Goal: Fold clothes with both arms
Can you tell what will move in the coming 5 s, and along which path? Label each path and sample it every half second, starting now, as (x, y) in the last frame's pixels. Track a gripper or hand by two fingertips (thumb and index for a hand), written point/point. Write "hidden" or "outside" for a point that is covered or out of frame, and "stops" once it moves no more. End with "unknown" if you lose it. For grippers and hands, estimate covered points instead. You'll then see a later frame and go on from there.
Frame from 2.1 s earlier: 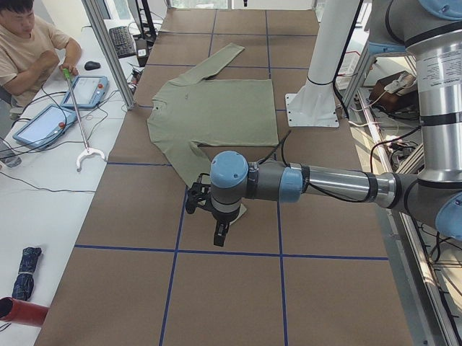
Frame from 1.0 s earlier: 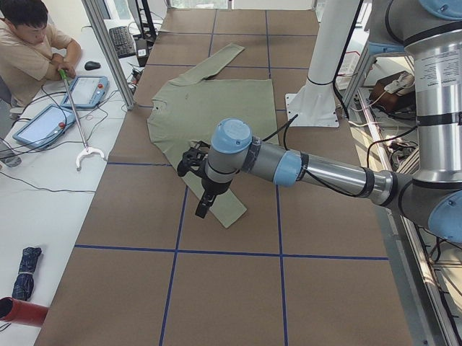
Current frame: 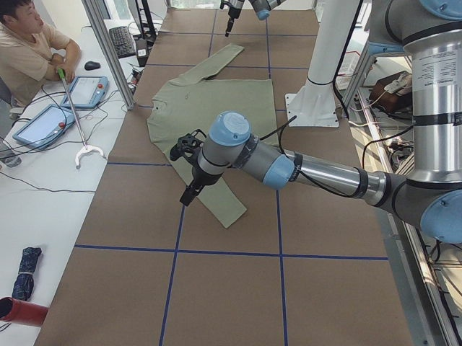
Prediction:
robot's right gripper: (226, 38)/(227, 33) (229, 42)/(229, 39) (230, 45)/(231, 41) (231, 46)/(232, 42) (231, 46)/(232, 43) (231, 47)/(232, 43) (231, 47)/(232, 44) (228, 46)/(228, 46) (226, 39)/(226, 39) (212, 44)/(212, 43) (194, 72)/(194, 72)

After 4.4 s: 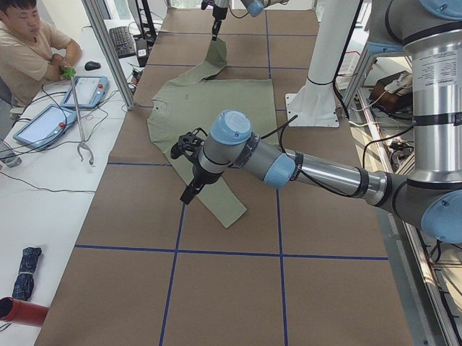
robot's left gripper: (186, 201)/(203, 182) (187, 204)/(204, 185) (189, 207)/(205, 187) (188, 206)/(204, 186) (175, 194)/(193, 176) (181, 180)/(200, 165) (210, 187)/(224, 173) (230, 204)/(243, 191) (235, 215)/(247, 203) (238, 214)/(243, 208) (236, 205)/(237, 205)
robot's right gripper: (214, 42)/(214, 41) (196, 67)/(197, 67) (191, 100)/(191, 99) (194, 111)/(195, 110) (188, 110)/(194, 102) (181, 83)/(188, 73) (187, 55)/(189, 46) (202, 33)/(201, 25) (204, 30)/(203, 23) stops

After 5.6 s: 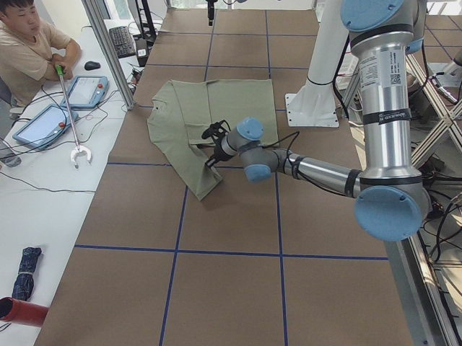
olive green long-sleeve shirt: (207, 123) (208, 119) (209, 116) (211, 115) stops
hand on the left: (58, 64)/(64, 74) (58, 64)/(64, 73) (58, 64)/(64, 73) (58, 64)/(64, 73) (58, 64)/(64, 73) (54, 52)/(60, 56) (48, 34)/(53, 33) (43, 23)/(48, 18) (41, 23)/(46, 16) stops
robot's left gripper: (207, 164)/(207, 164) (180, 113)/(180, 113) (188, 83)/(188, 83) (208, 81)/(209, 81) (217, 80)/(217, 80) (219, 79)/(226, 73) (210, 88)/(221, 79) (196, 104)/(209, 94) (192, 113)/(206, 105) stops
robot's right gripper: (211, 26)/(210, 19) (215, 19)/(213, 12) (215, 17)/(214, 10) (215, 16)/(215, 9) (215, 16)/(215, 9) (214, 18)/(213, 11) (207, 34)/(206, 28) (206, 61)/(207, 53) (202, 88)/(204, 79) (204, 100)/(206, 93) (209, 103)/(210, 98)

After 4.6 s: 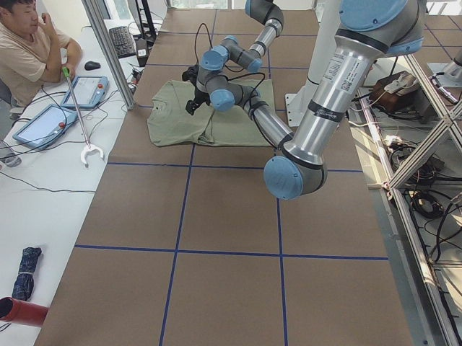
hand on the left: (39, 24)/(44, 14) (39, 24)/(44, 14) (39, 24)/(44, 14) (39, 24)/(44, 14) (39, 24)/(44, 14) (39, 24)/(45, 15) (42, 23)/(50, 17) (45, 26)/(55, 20) (45, 26)/(54, 21) (42, 24)/(50, 21) (42, 23)/(48, 21)
robot's left gripper: (192, 114)/(207, 105) (192, 114)/(207, 105) (192, 114)/(207, 106) (193, 114)/(207, 105) (193, 112)/(207, 102) (194, 112)/(208, 102) (198, 111)/(210, 100) (223, 111)/(230, 97) (255, 121)/(255, 106) (269, 137)/(267, 126) (273, 145)/(271, 135)
robot's right gripper: (205, 101)/(207, 94) (209, 103)/(211, 98) (210, 100)/(210, 98) (206, 91)/(206, 91) (211, 80)/(211, 80) (211, 81)/(211, 79) (213, 80)/(213, 73) (231, 67)/(234, 62) (252, 66)/(255, 62) (255, 65)/(259, 61) (255, 65)/(259, 61)

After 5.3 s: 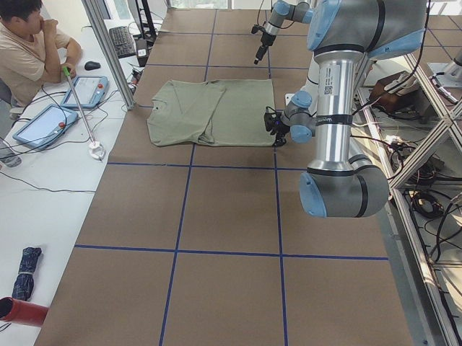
hand on the left: (41, 23)/(47, 21) (42, 25)/(48, 23) (42, 26)/(49, 24) (33, 27)/(35, 22) (24, 27)/(21, 20) (17, 29)/(9, 19) stops
robot's left gripper: (274, 146)/(272, 136) (277, 146)/(275, 137) (277, 146)/(275, 139) (276, 144)/(276, 144) (276, 139)/(276, 139) (276, 129)/(276, 129) stops
robot's right gripper: (255, 65)/(259, 61) (255, 65)/(259, 62) (255, 65)/(259, 62) (255, 67)/(259, 63) (258, 69)/(262, 65) (264, 73)/(270, 70) (267, 76)/(272, 73) (267, 77)/(272, 74) (267, 82)/(272, 78) (266, 82)/(270, 80) (267, 80)/(267, 80)

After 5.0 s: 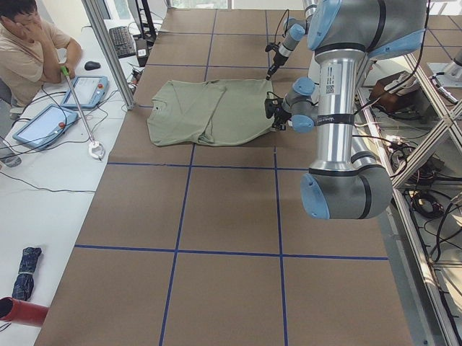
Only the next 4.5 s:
olive green long-sleeve shirt: (212, 112) (219, 105) (224, 101) (222, 101) (219, 101) (214, 101) (211, 104) stops
hand on the left: (16, 29)/(7, 19) (19, 29)/(11, 20) (22, 30)/(15, 22) (22, 32)/(16, 25) (23, 35)/(17, 29) (22, 35)/(15, 30) (21, 35)/(15, 29) (22, 33)/(16, 23) (22, 34)/(16, 26) (22, 34)/(15, 29)
robot's left gripper: (273, 127)/(273, 127) (277, 117)/(277, 117) (290, 92)/(290, 91) (251, 95)/(251, 94) (213, 99)/(213, 99) (195, 107)/(195, 107) (180, 122)/(180, 122) (180, 129)/(180, 128) (181, 129)/(185, 122) (202, 135)/(208, 122)
robot's right gripper: (267, 80)/(267, 80) (277, 62)/(277, 62) (285, 48)/(285, 47) (266, 45)/(267, 44) (238, 48)/(239, 48) (216, 52)/(216, 52) (196, 63)/(196, 62) (191, 69)/(191, 68) (191, 71)/(194, 65) (195, 68)/(200, 60)

